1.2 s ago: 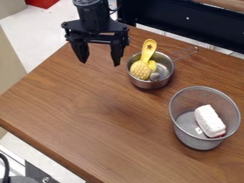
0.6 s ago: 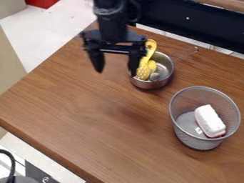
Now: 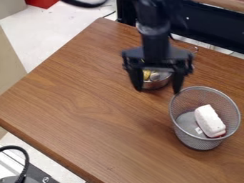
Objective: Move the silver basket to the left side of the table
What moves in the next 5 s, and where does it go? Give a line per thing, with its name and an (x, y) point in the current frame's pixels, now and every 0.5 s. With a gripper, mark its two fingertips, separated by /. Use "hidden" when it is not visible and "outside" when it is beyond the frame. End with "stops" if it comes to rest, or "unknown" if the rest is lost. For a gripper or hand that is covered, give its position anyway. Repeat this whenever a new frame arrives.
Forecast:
silver mesh basket: (204, 118) (204, 118) (204, 118) (204, 118) (204, 118) (204, 126) (162, 106) (117, 72) (100, 55) (91, 44) (99, 53)
white and red block: (210, 121) (210, 121) (210, 121) (210, 121) (210, 122) (212, 134) (173, 115) (130, 80) (111, 60) (100, 47) (107, 56)
black robot gripper: (139, 91)/(176, 94) (156, 107)/(192, 112) (160, 115)/(194, 120) (161, 122)/(187, 125) (165, 128)/(179, 127) (167, 127)/(175, 127) (124, 107)/(133, 108) (85, 78)/(93, 78) (73, 64)/(80, 62) (69, 56)/(75, 52) (76, 65)/(82, 61)

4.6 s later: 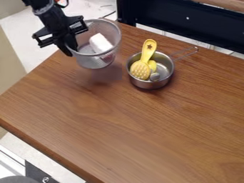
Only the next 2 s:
silver mesh basket: (93, 44) (100, 55) (105, 63) (105, 65) (105, 66)
white and red block: (102, 46) (108, 59) (113, 67) (114, 68) (115, 70)
black robot gripper: (71, 56)/(77, 52) (77, 67)/(83, 64) (79, 73)/(90, 70) (76, 72)/(96, 67) (73, 71)/(101, 64)

